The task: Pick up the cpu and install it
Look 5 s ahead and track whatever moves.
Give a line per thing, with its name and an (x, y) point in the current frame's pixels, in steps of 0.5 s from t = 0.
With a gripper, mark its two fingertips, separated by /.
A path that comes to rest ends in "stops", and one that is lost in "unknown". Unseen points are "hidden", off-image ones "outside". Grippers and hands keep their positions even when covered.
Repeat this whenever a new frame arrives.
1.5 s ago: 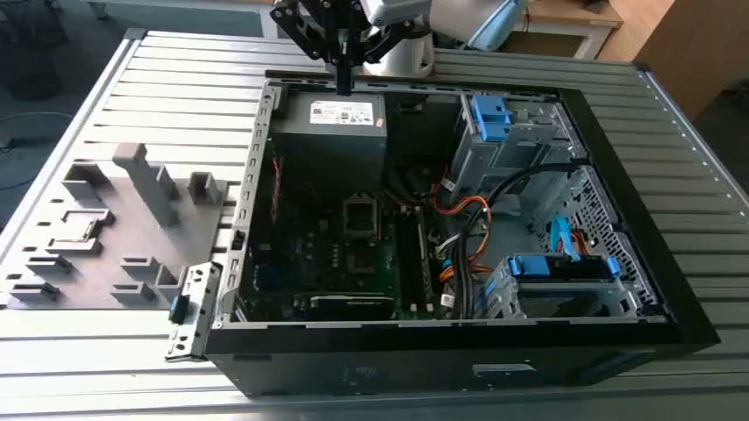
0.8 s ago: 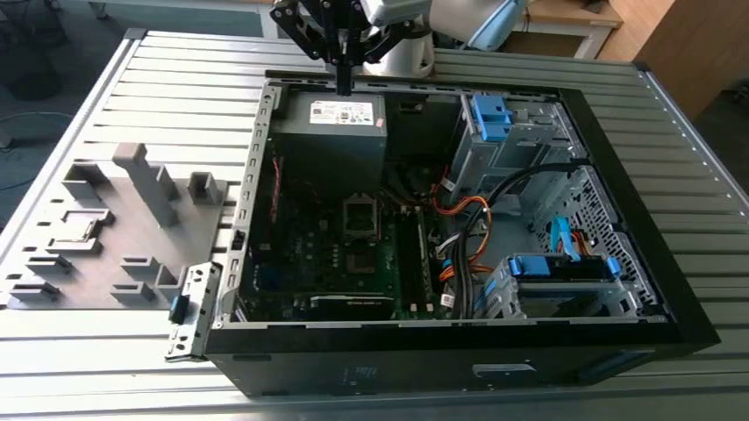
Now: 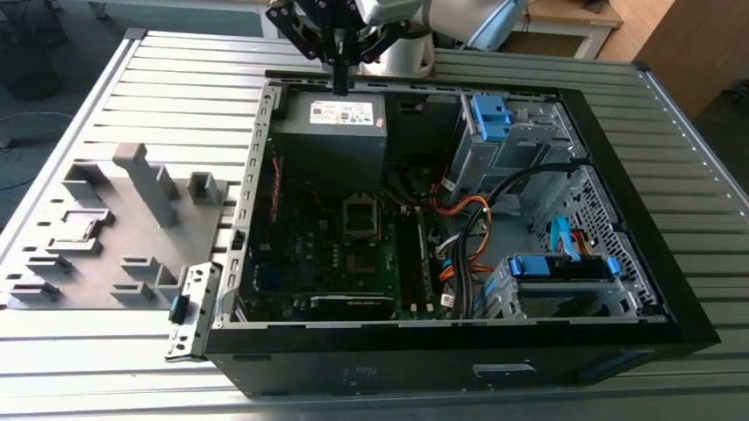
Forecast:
gripper: (342, 94)/(341, 94) (333, 94)/(332, 94) (322, 94)/(322, 94) (310, 94)/(309, 94) (297, 94)/(296, 94) (284, 94)/(283, 94) (271, 94)/(270, 94) (258, 94)/(257, 94) (246, 94)/(245, 94) (234, 95)/(233, 95) (223, 95)/(222, 95)

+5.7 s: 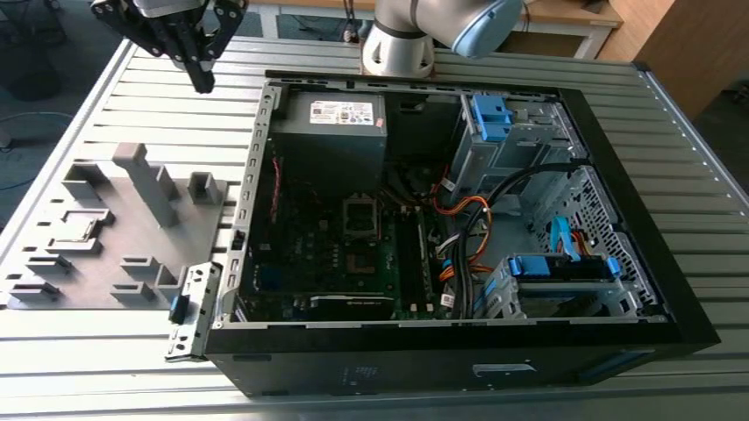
gripper: (209, 95)/(209, 95) (202, 95)/(201, 95) (197, 95)/(197, 95) (193, 95)/(192, 95) (186, 95)/(185, 95) (176, 96)/(176, 96) (172, 96)/(172, 96) (172, 96)/(171, 96) (166, 96)/(165, 96) (158, 96)/(157, 96) (158, 96)/(157, 96)

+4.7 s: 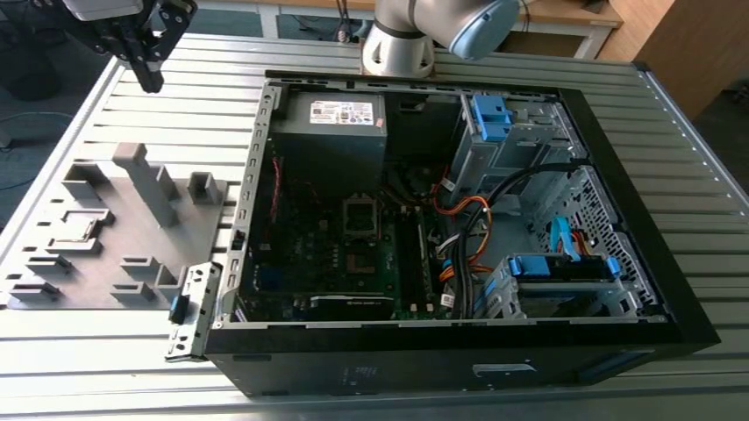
gripper: (158, 96)/(157, 96) (157, 96)/(156, 96) (148, 96)/(147, 96) (138, 97)/(137, 97) (130, 99)/(130, 99) (120, 101)/(120, 101) (111, 103)/(110, 103) (101, 105)/(100, 105) (91, 106)/(91, 106) (83, 108)/(82, 108) (75, 111)/(74, 111)

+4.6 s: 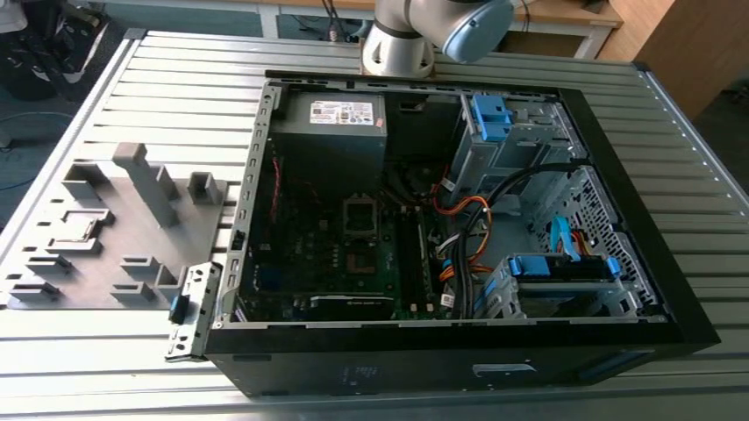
gripper: (81, 109)/(80, 109) (73, 111)/(73, 111) (66, 114)/(65, 114) (60, 118)/(59, 118) (56, 123)/(55, 123) (53, 127)/(52, 127) (48, 133)/(48, 133) (44, 141)/(44, 141) (41, 149)/(41, 149) (40, 156)/(39, 156) (40, 157)/(39, 157)

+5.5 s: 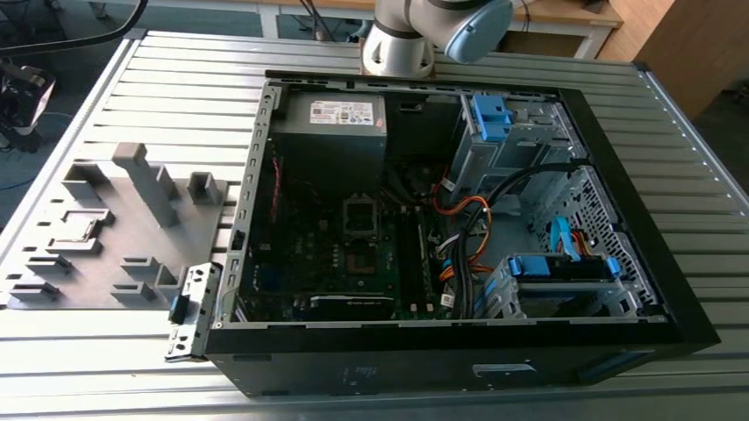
gripper: (40, 158)/(40, 158) (40, 159)/(40, 159) (40, 162)/(40, 162) (40, 166)/(40, 166) (40, 171)/(39, 171) (41, 176)/(40, 176) (43, 182)/(42, 182) (46, 187)/(46, 187) stops

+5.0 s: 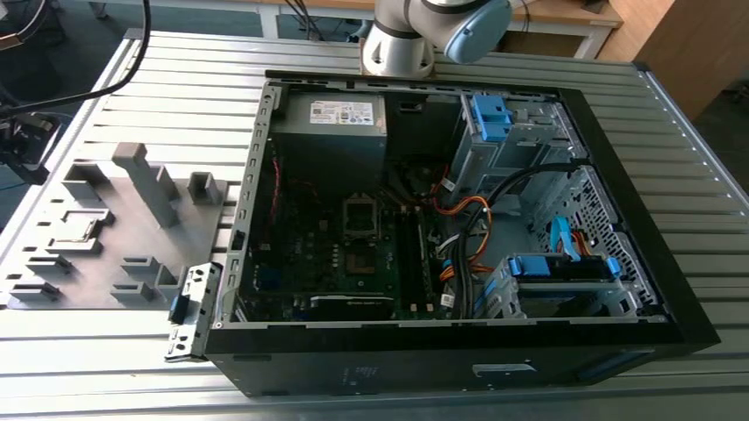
gripper: (48, 190)/(47, 190) (48, 190)/(47, 190) (59, 190)/(37, 189) (66, 190)/(28, 188) (66, 192)/(27, 190) (69, 197)/(31, 195) (73, 202)/(36, 200) (77, 207)/(40, 205) (80, 211)/(43, 208) (82, 214)/(46, 212) (86, 218)/(50, 216)

